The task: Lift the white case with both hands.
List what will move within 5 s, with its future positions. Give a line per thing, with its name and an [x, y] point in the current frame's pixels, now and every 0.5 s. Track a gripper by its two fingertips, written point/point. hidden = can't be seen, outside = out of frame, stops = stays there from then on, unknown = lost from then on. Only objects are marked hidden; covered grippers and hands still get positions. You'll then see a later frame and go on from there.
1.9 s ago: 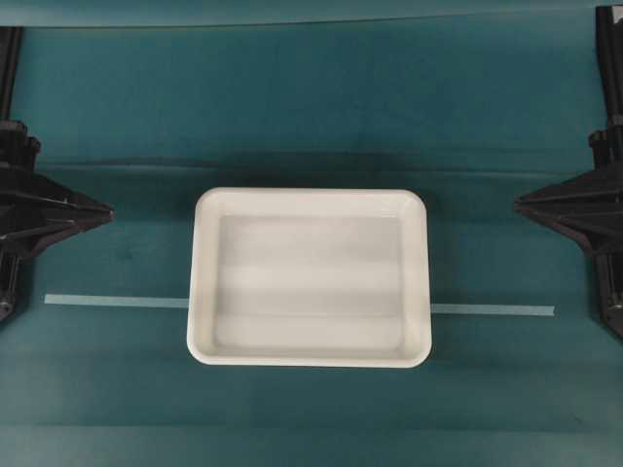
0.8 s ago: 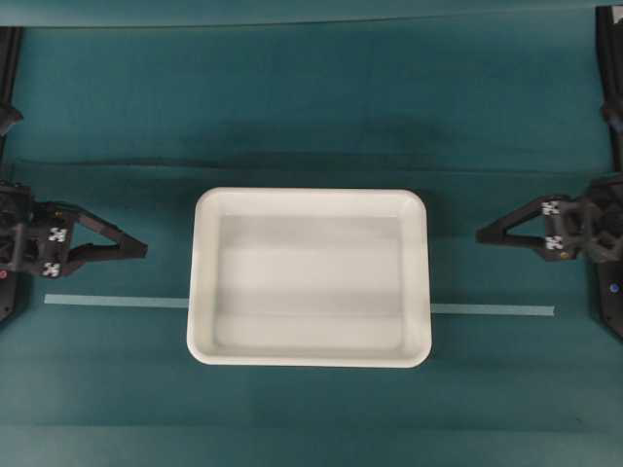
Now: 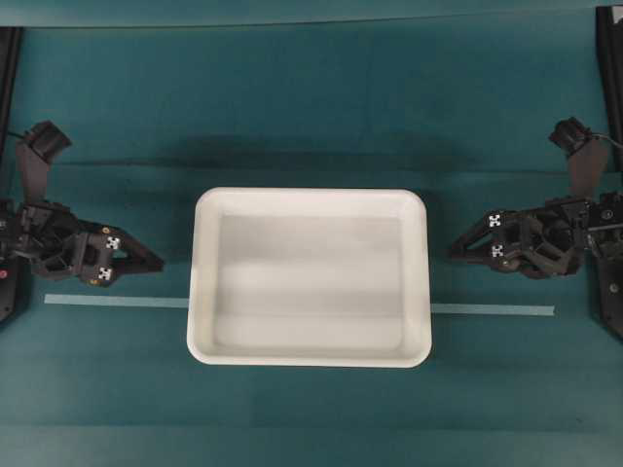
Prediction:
white plastic case: [310, 277] [310, 277] [310, 277] [310, 277] [310, 277] [310, 277] [311, 275] [311, 264] [312, 239] [313, 231] [317, 217]
robot's left gripper: [163, 263]/[177, 269] [164, 267]/[185, 279] [192, 271]/[211, 287] [204, 266]/[224, 281] [203, 270]/[223, 286] [210, 278]/[217, 282] [211, 279]/[215, 281] [206, 265]/[210, 267] [185, 241]/[188, 241] [180, 233]/[183, 233] [164, 218]/[167, 218]
robot's right gripper: [439, 249]/[464, 255] [439, 255]/[466, 261] [429, 260]/[451, 266] [400, 269]/[424, 276] [396, 267]/[420, 277] [406, 277]/[415, 280] [407, 278]/[414, 280] [408, 273]/[414, 276] [433, 236]/[439, 241] [443, 226]/[448, 232] [461, 207]/[466, 214]

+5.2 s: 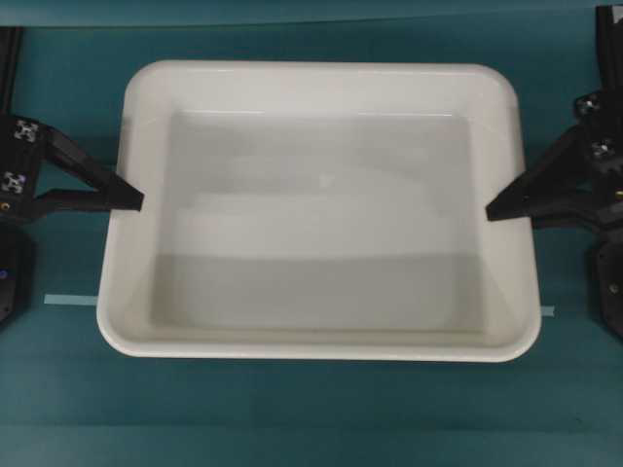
white plastic case: [319, 210] [330, 195] [325, 204] [325, 240] [322, 251] [315, 266] [309, 271] stops
robot's left gripper: [164, 208]/[166, 208] [166, 198]/[168, 197] [174, 200]/[178, 199] [205, 239]/[209, 239] [200, 251]/[205, 251] [199, 270]/[204, 270] [194, 277]/[199, 278] [199, 275]/[204, 275] [200, 275]/[205, 275] [185, 275]/[224, 278] [183, 275]/[229, 279]
robot's right gripper: [475, 200]/[479, 208] [497, 176]/[502, 185] [471, 200]/[476, 207] [445, 242]/[452, 246] [434, 256]/[441, 259] [421, 270]/[428, 271] [408, 275]/[416, 276] [410, 281]/[418, 281] [411, 275]/[418, 276] [401, 270]/[437, 276] [394, 267]/[440, 274]

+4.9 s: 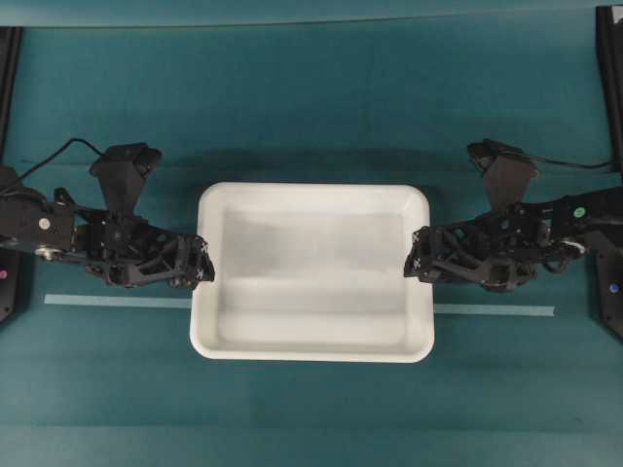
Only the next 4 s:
robot's left gripper: [182, 276]/[228, 280] [181, 271]/[220, 280] [177, 258]/[206, 278] [173, 240]/[189, 276] [148, 202]/[145, 256] [115, 181]/[102, 245] [90, 163]/[73, 238] stops
robot's right gripper: [394, 268]/[440, 275] [402, 248]/[443, 251] [418, 234]/[446, 220] [426, 218]/[446, 188] [435, 199]/[444, 144] [504, 185]/[504, 115] [561, 187]/[556, 112] [559, 188]/[555, 114] [555, 190]/[551, 117]

